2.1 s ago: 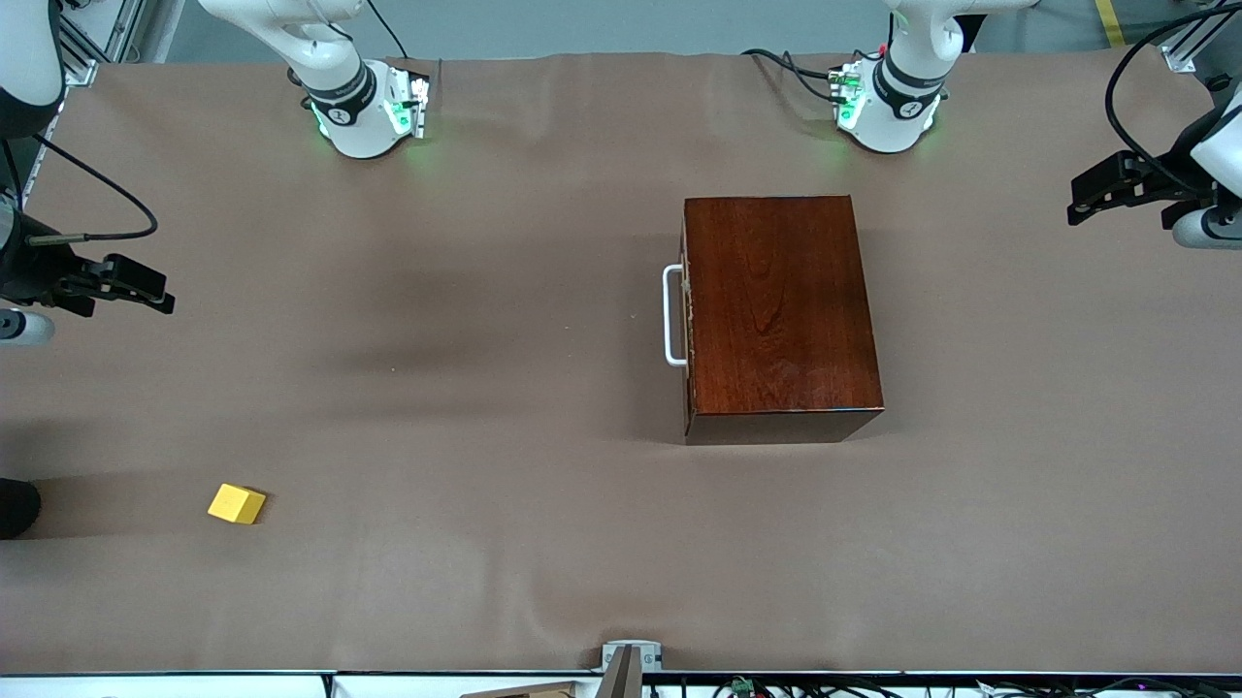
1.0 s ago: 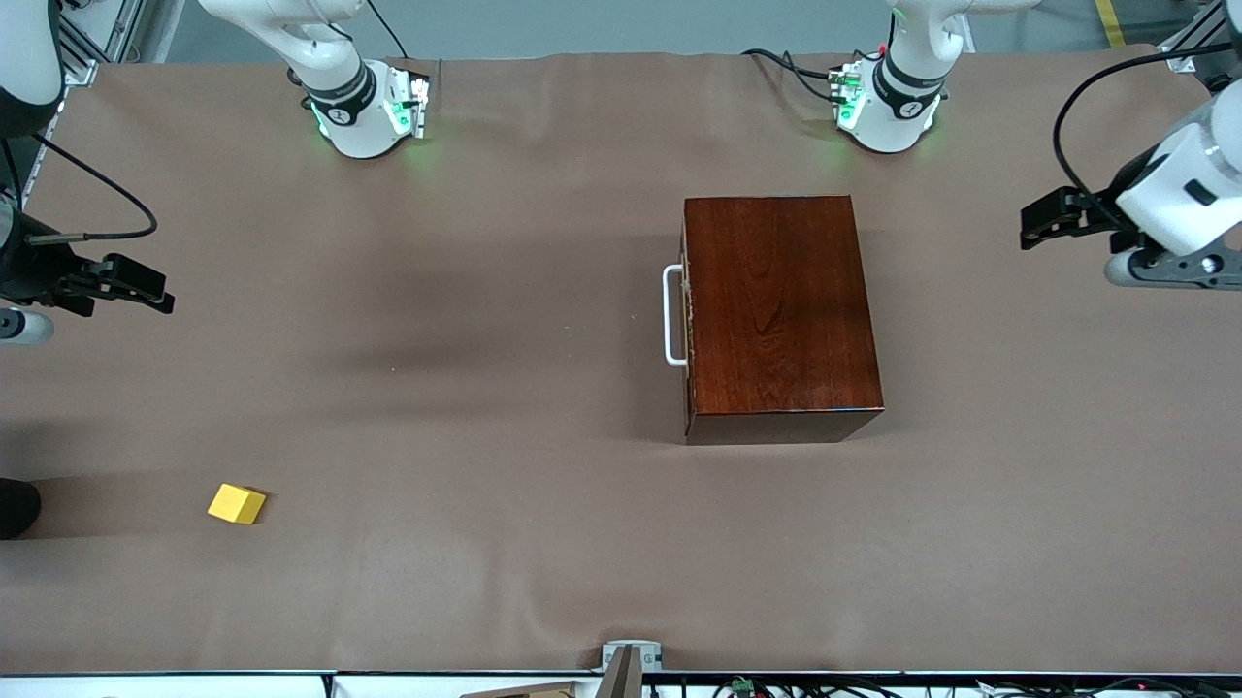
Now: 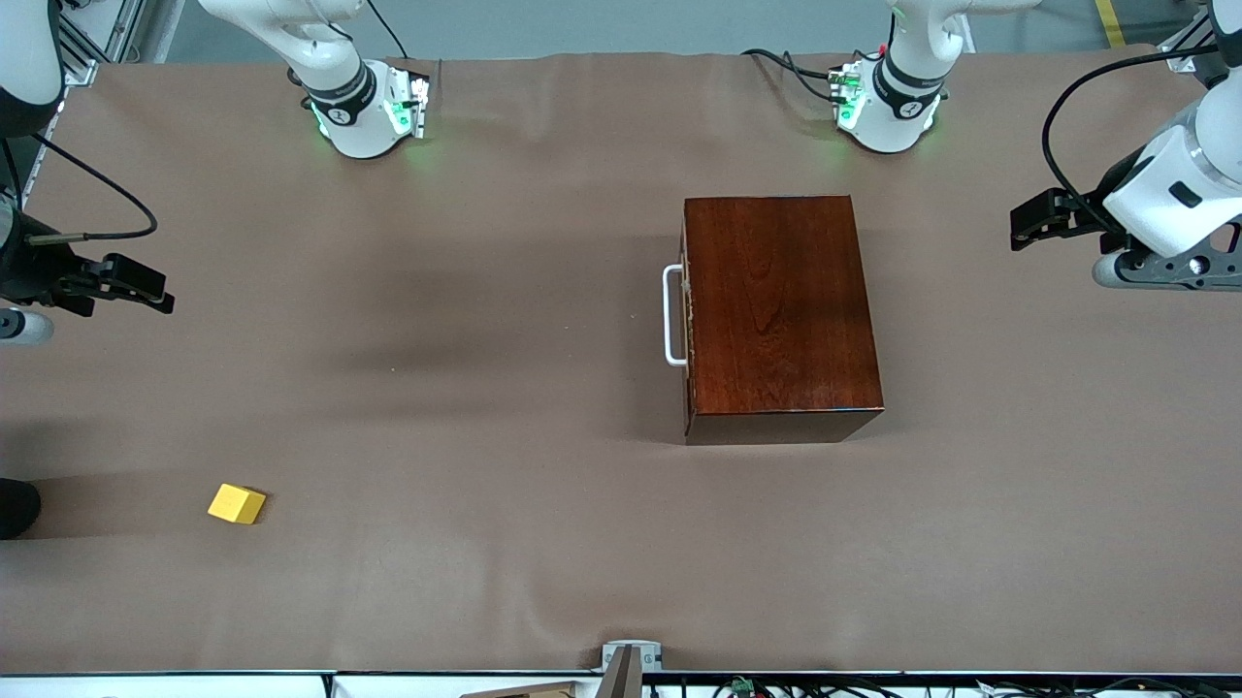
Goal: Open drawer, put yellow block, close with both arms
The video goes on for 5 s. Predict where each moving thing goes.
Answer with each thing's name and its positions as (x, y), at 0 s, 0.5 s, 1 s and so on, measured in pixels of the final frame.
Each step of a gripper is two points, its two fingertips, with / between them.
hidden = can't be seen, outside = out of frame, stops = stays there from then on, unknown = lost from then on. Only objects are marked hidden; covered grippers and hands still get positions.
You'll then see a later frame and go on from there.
robot's left gripper: (1015, 244)/(1098, 246) (1005, 243)/(1087, 247) (981, 244)/(1062, 246) (974, 259)/(1052, 259) (946, 265)/(1024, 262) (926, 270)/(1004, 266) (827, 280)/(901, 270) (743, 293)/(814, 280) (691, 294)/(759, 281) (649, 302)/(714, 289) (645, 303)/(709, 290)

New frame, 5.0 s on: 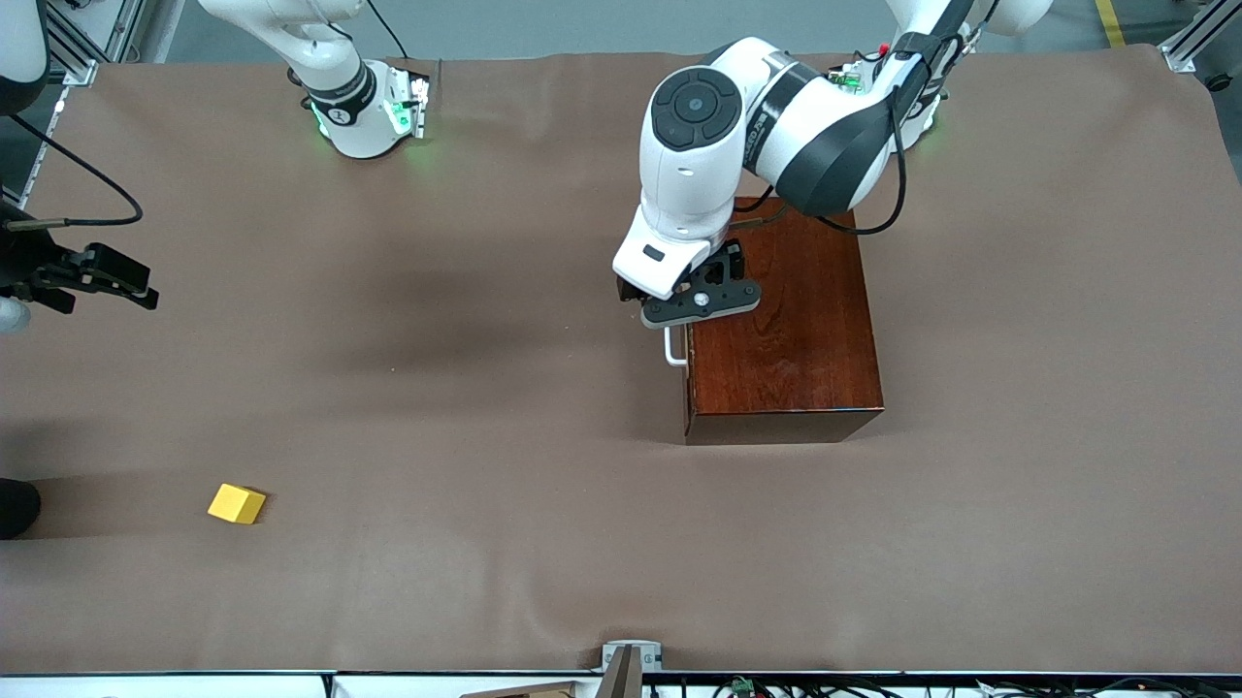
wooden drawer with white handle: (763, 318) (763, 318) (763, 318) (763, 318) (763, 318) (763, 318) (747, 318) (729, 318) (709, 318) (681, 318) (665, 318)
robot's left gripper: (645, 303)/(709, 290) (641, 305)/(706, 292) (604, 316)/(665, 308) (600, 309)/(655, 304) (616, 310)/(668, 306) (621, 310)/(672, 306) (601, 318)/(653, 310) (576, 319)/(629, 313) (574, 319)/(627, 314) (531, 309)/(586, 309) (514, 306)/(570, 308)

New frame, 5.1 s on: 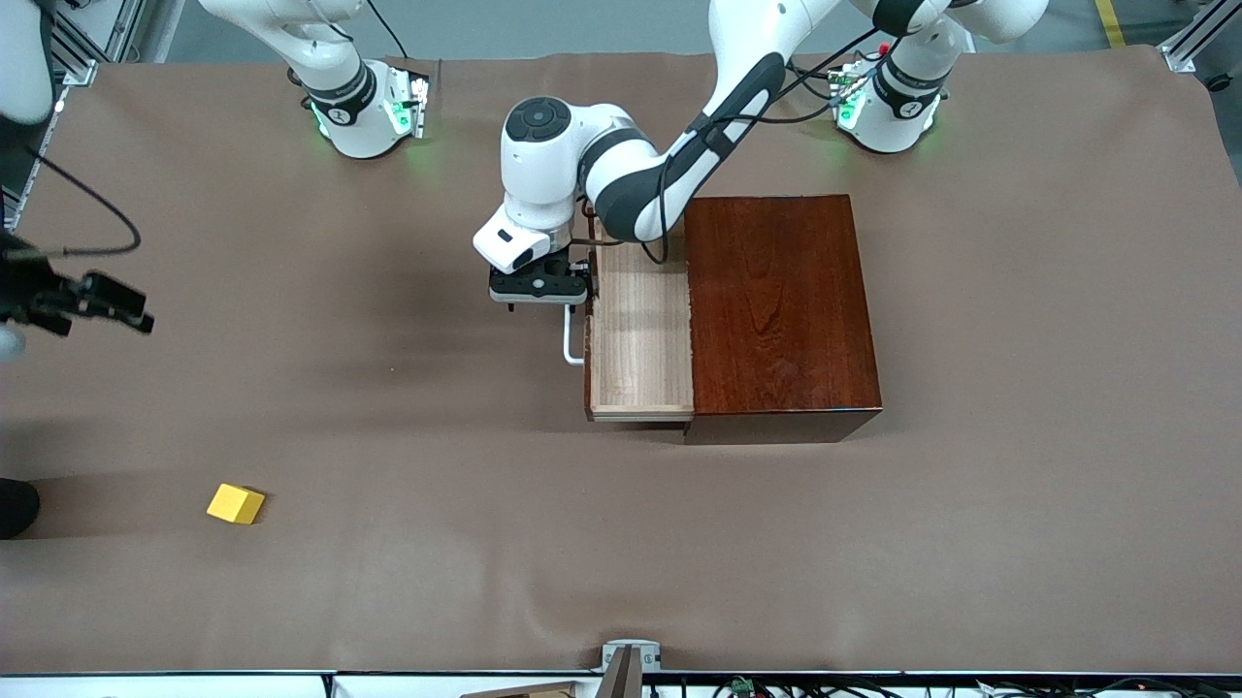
yellow block: (237, 504) (237, 504) (237, 504) (237, 504) (237, 504) (227, 505) (172, 451) (276, 375) (416, 355) (520, 359) (623, 362)
robot's left gripper: (513, 307)/(568, 308) (522, 313)/(583, 310) (628, 384)/(693, 364) (801, 462)/(861, 429) (948, 492)/(1010, 460) (994, 475)/(1062, 449) (988, 473)/(1056, 447) (991, 469)/(1061, 447) (1057, 433)/(1132, 424) (1022, 355)/(1101, 351) (1016, 291)/(1096, 287)
robot's right gripper: (71, 327)/(147, 325) (35, 421)/(107, 426) (124, 471)/(182, 481) (206, 481)/(252, 494) (217, 488)/(260, 503) (223, 500)/(249, 509) (146, 463)/(182, 465) (228, 367)/(270, 360) (509, 295)/(550, 289) (594, 336)/(630, 331) (621, 361)/(655, 356)

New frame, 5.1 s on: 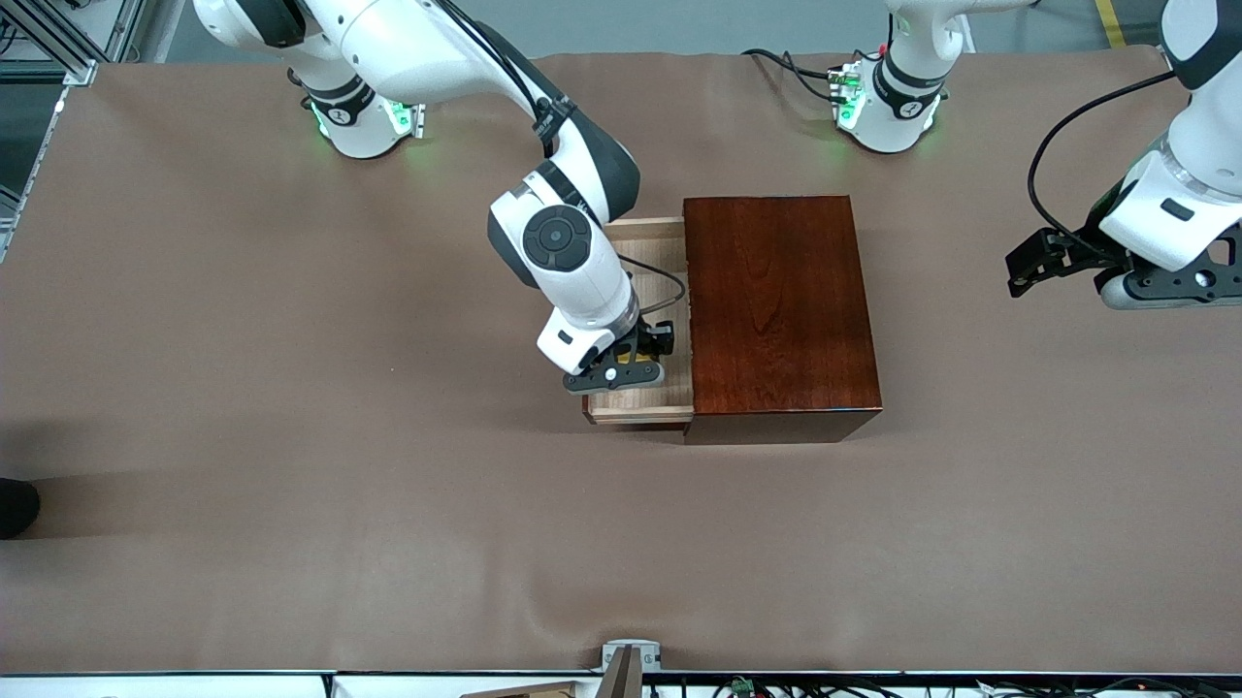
robot's right gripper: (621, 362)/(654, 357) (613, 366)/(658, 361) (571, 341)/(632, 336) (313, 317)/(385, 314) (120, 318)/(190, 318) (92, 317)/(164, 318) (94, 319)/(167, 319) (92, 320)/(166, 319) (88, 331)/(164, 330) (87, 325)/(163, 324) (76, 321)/(153, 321)

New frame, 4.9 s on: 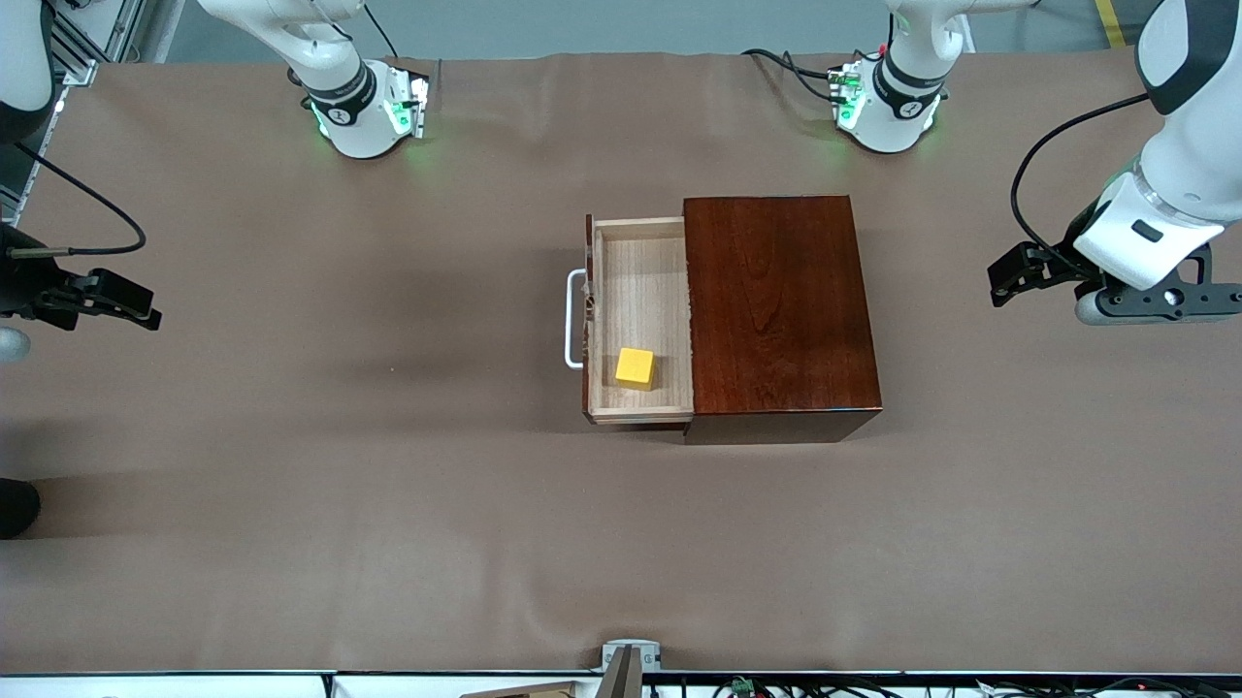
robot's left gripper: (997, 301)/(1074, 299) (997, 301)/(1074, 299) (961, 305)/(1037, 304) (922, 312)/(996, 308) (852, 316)/(924, 309) (781, 313)/(850, 302) (753, 317)/(821, 302) (727, 318)/(793, 302) (727, 319)/(794, 303) (707, 323)/(771, 302) (630, 320)/(687, 288)

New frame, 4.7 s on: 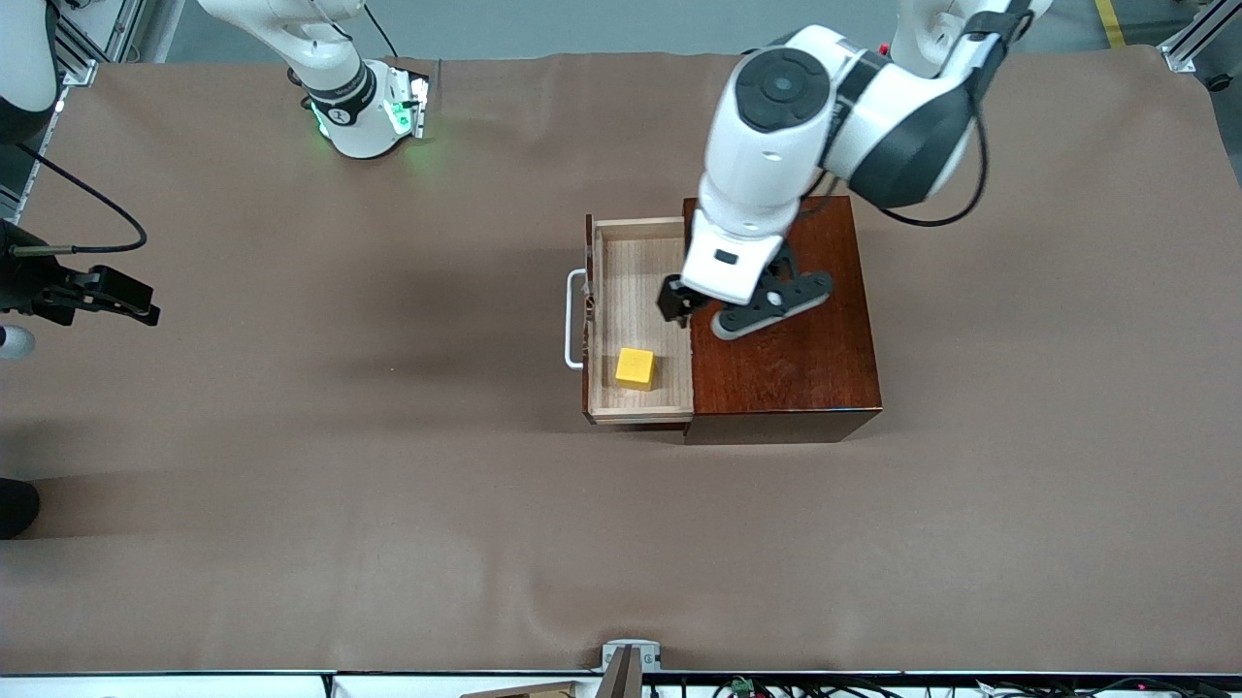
yellow block: (635, 366) (635, 366) (635, 366) (635, 366) (635, 366) (639, 366) (642, 366) (655, 368) (671, 367) hidden hidden
wooden drawer with white handle: (664, 318) (664, 318) (664, 318) (664, 318) (665, 318) (668, 318) (671, 318) (684, 318) (705, 318) (746, 318) (757, 318)
robot's left gripper: (683, 322)/(744, 297) (595, 309)/(643, 271) (551, 308)/(572, 259) (562, 323)/(565, 270) (565, 326)/(567, 274) (574, 321)/(576, 269) (583, 321)/(582, 269) (598, 323)/(596, 272) (612, 322)/(610, 270) (667, 330)/(658, 278) (685, 330)/(674, 279)

